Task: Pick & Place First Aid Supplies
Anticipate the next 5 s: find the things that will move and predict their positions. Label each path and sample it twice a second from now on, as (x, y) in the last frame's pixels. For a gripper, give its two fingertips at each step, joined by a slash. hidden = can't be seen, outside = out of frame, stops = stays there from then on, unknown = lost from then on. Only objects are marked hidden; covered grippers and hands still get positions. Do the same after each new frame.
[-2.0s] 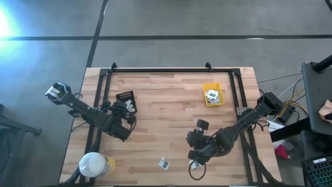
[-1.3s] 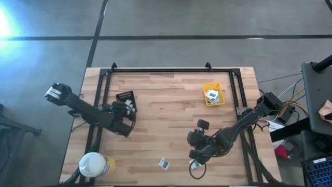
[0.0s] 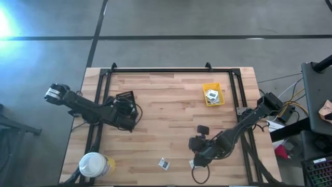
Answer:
white square packet: (195, 164) (195, 164) (195, 164) (195, 164) hidden hidden hidden (181, 144) stops
robot's left gripper: (125, 100)/(130, 103) (147, 114)/(150, 118) (156, 140)/(157, 145) (169, 149)/(169, 154) (172, 142)/(172, 148) (173, 139)/(173, 144) (174, 139)/(174, 142) (175, 140)/(175, 141) (178, 143)/(178, 143) (181, 143)/(181, 143) (182, 143)/(182, 143)
robot's right gripper: (191, 145)/(191, 143) (197, 158)/(197, 156) (194, 166)/(193, 164) (196, 167)/(196, 166) (191, 158)/(191, 158) (185, 147)/(185, 147) (181, 147)/(181, 147) (189, 145)/(189, 145) (196, 142)/(196, 142) (201, 139)/(201, 139) (197, 141)/(197, 141)

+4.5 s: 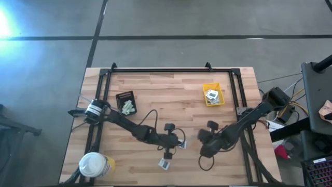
robot's left gripper: (181, 143)/(181, 143) (182, 143)/(182, 143) (179, 144)/(179, 144) (179, 144)/(179, 144) (177, 144)/(177, 144) (180, 144)/(180, 144) (180, 146)/(180, 146) (181, 147)/(181, 147) (178, 149)/(178, 149) stops
robot's right gripper: (201, 139)/(201, 139) (197, 141)/(197, 141) (189, 143)/(189, 143) (187, 140)/(187, 140) (186, 139)/(186, 139) (186, 137)/(186, 137) (186, 137)/(186, 137) (185, 139)/(187, 137) (185, 139)/(186, 137) (185, 141)/(187, 137) (184, 144)/(186, 141)

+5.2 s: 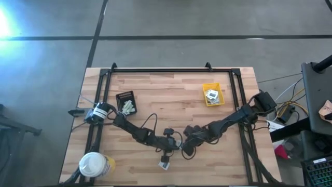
white square packet: (180, 145) (180, 145) (183, 144) (190, 128) (198, 101) (204, 94) (209, 93) (210, 94) stops
robot's left gripper: (178, 149)/(178, 149) (178, 148)/(178, 148) (176, 147)/(176, 147) (175, 139)/(175, 144) (169, 132)/(168, 137) (166, 135)/(165, 140) (165, 135)/(165, 141) (165, 136)/(165, 141) (163, 146)/(161, 151) (165, 155)/(163, 160) (166, 164)/(164, 169)
robot's right gripper: (183, 145)/(185, 142) (184, 145)/(184, 145) (184, 145)/(184, 145) (189, 138)/(189, 138) (199, 106)/(199, 106) (210, 92)/(210, 92) (212, 93)/(212, 93) (212, 93)/(213, 93) (208, 98)/(211, 97) (198, 111)/(199, 110) (192, 123)/(193, 121)

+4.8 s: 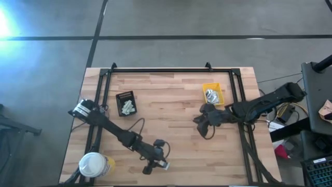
white square packet: (164, 164) (165, 162) (169, 141) (169, 135) (168, 135) (167, 135) (166, 135) stops
robot's left gripper: (166, 162)/(164, 167) (166, 159)/(164, 164) (169, 138)/(170, 142) (169, 132)/(172, 136) (166, 133)/(167, 136) (165, 133)/(165, 133) stops
robot's right gripper: (194, 120)/(194, 119) (192, 124)/(192, 122) (192, 129)/(192, 127) (185, 135)/(186, 133) (180, 137)/(180, 136) (174, 136)/(174, 134) (173, 132)/(174, 131) (172, 131)/(173, 130) (173, 133)/(174, 132) (172, 133)/(174, 131) (169, 135)/(171, 133)

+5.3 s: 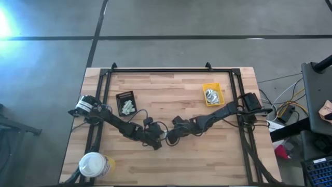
white square packet: (164, 135) (166, 134) (173, 131) (182, 118) (196, 99) (202, 96) (209, 93) (210, 93) hidden hidden (210, 95)
robot's left gripper: (163, 132)/(163, 132) (163, 132)/(163, 132) (163, 131)/(164, 133) (163, 128)/(165, 133) (161, 128)/(162, 132) (157, 127)/(157, 127) (147, 123)/(147, 123) (139, 118)/(139, 118) (134, 118)/(134, 118) (134, 120)/(134, 120) (131, 119)/(131, 119)
robot's right gripper: (169, 134)/(171, 134) (169, 135)/(169, 135) (173, 134)/(173, 134) (184, 120)/(184, 120) (197, 100)/(197, 100) (209, 92)/(209, 92) (213, 93)/(213, 93) (213, 94)/(214, 94) (213, 92)/(216, 91) (201, 95)/(203, 94) (193, 101)/(194, 98)

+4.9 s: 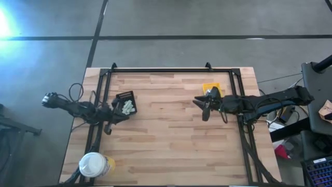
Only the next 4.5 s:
robot's right gripper: (193, 101)/(194, 98) (201, 95)/(202, 93) (209, 94)/(210, 93) (209, 101)/(209, 100) (212, 100)/(212, 98) (212, 102)/(212, 101) (210, 106)/(210, 104) stops

